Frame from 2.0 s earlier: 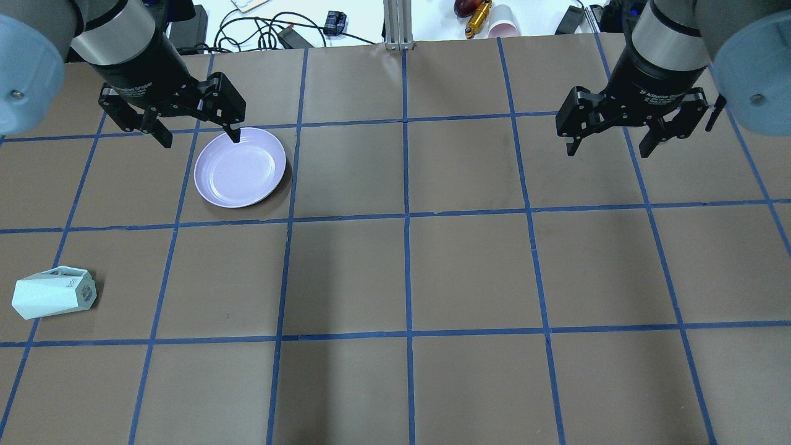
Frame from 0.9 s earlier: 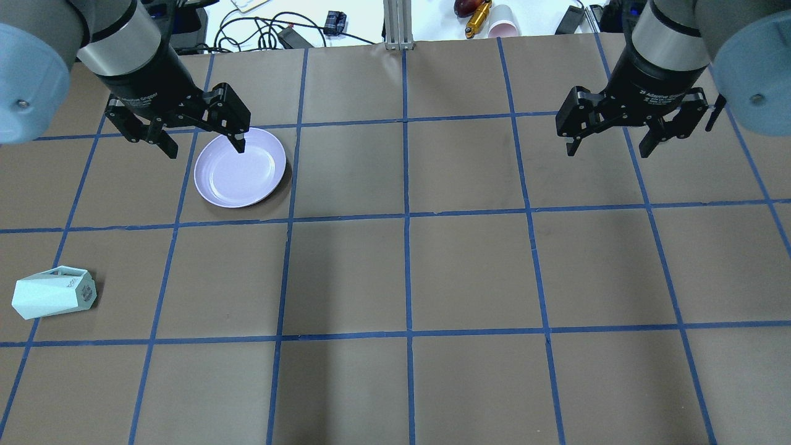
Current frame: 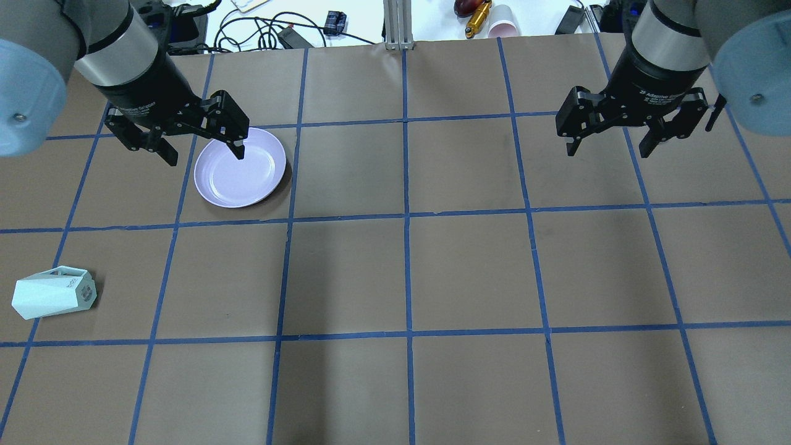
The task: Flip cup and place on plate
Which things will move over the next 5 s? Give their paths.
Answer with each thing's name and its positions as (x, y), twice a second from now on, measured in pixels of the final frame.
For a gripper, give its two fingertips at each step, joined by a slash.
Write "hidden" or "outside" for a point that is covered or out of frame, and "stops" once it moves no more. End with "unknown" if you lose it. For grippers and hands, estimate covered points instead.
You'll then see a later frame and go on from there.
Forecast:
robot's left gripper: (178, 161)/(239, 154) (109, 157)/(168, 146) (19, 178)/(75, 166) outside/(20, 194) outside outside outside/(20, 269) (19, 284)/(38, 274) (32, 288)/(48, 276) (36, 291)/(51, 279) (50, 293)/(63, 280)

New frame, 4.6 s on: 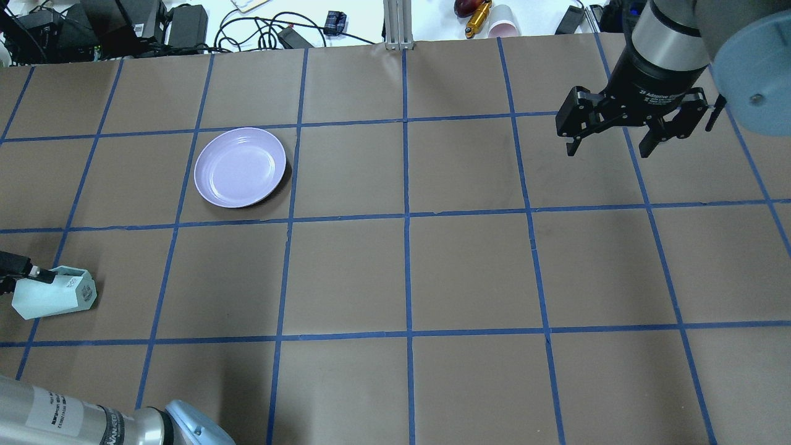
mint green faceted cup: (53, 293) (50, 288) (47, 283) (33, 247) (18, 209) (65, 158) (125, 132) (177, 132) (207, 143) (218, 152) (223, 157)
robot's left gripper: (40, 293)/(54, 280) (55, 290)/(64, 282) (48, 276)/(52, 272) (30, 252)/(33, 250) (18, 203)/(21, 201) (74, 143)/(79, 143) (149, 116)/(154, 116) (200, 123)/(204, 124) (225, 135)/(230, 136) (237, 147)/(241, 147) (240, 149)/(244, 149)

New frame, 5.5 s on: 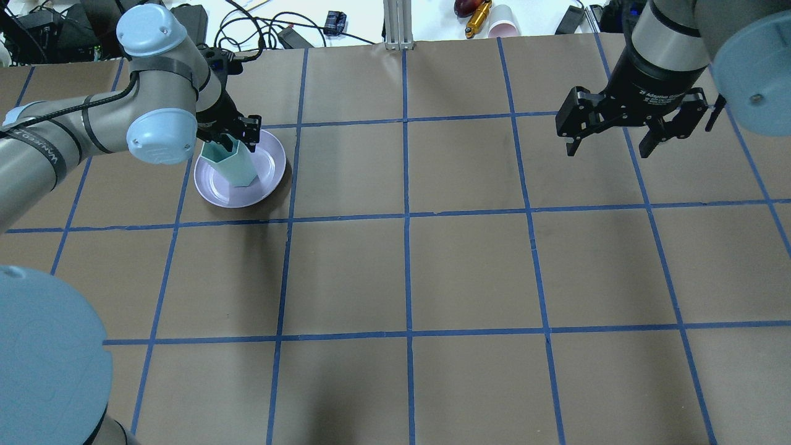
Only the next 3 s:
robot's left gripper: (234, 149)/(253, 149) (223, 137)/(269, 137) (205, 122)/(255, 121) (189, 129)/(243, 128) (175, 142)/(234, 140) (169, 150)/(229, 148) (167, 153)/(228, 150)

